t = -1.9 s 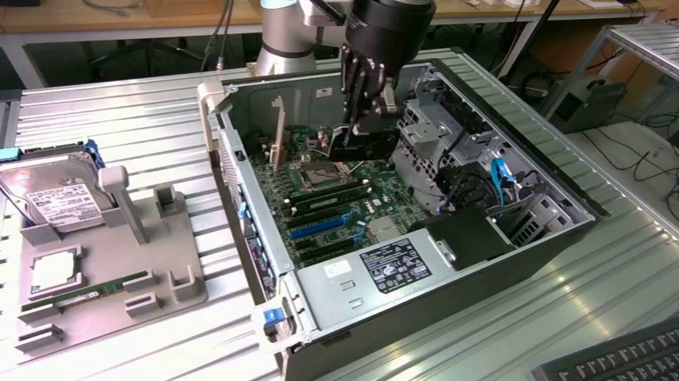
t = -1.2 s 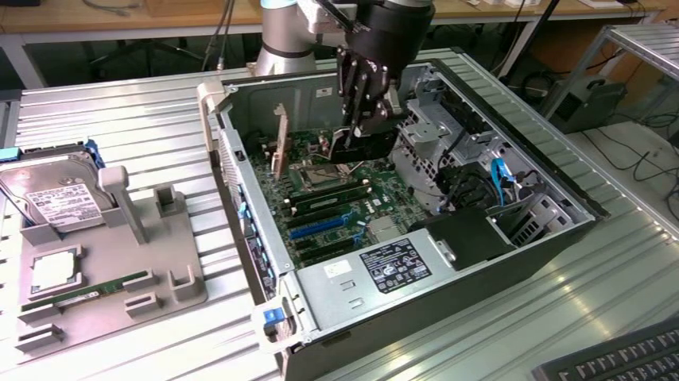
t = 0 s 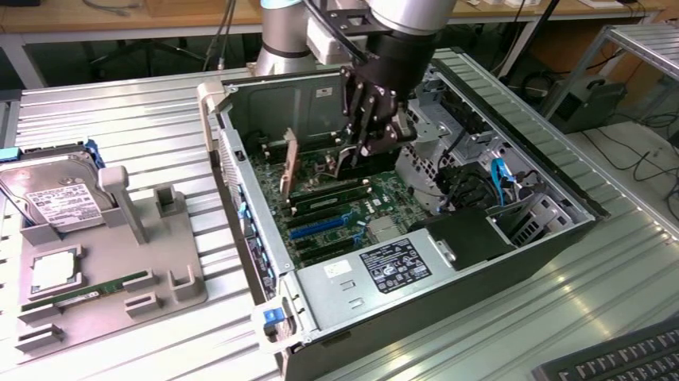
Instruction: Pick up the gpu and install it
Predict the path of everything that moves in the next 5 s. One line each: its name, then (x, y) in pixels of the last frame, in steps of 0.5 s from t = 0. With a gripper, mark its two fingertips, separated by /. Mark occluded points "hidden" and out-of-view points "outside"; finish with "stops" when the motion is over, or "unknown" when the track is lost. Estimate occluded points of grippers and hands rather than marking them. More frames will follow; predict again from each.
graphics card with black cooler: (346, 166) (340, 176) (334, 181) (333, 182) (332, 185) (330, 191) (328, 194) (326, 198) (325, 200) stops
gripper: (354, 155)/(360, 164) (349, 164)/(354, 173) (342, 170)/(348, 179) (341, 174)/(346, 184) (339, 178)/(345, 187) (338, 182)/(344, 191) (336, 188)/(341, 197) (333, 191)/(338, 200) (331, 193)/(336, 202) stops

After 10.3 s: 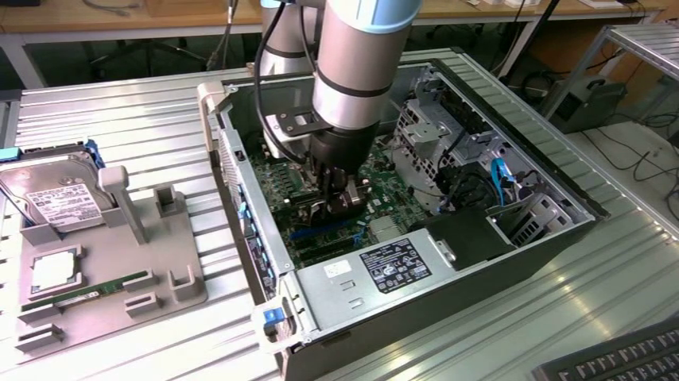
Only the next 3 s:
gripper: (323, 207)/(328, 216) (323, 207)/(327, 216) (322, 208)/(326, 217) (321, 209)/(326, 218) (321, 210)/(326, 219) (321, 201)/(328, 214) (325, 201)/(325, 201)

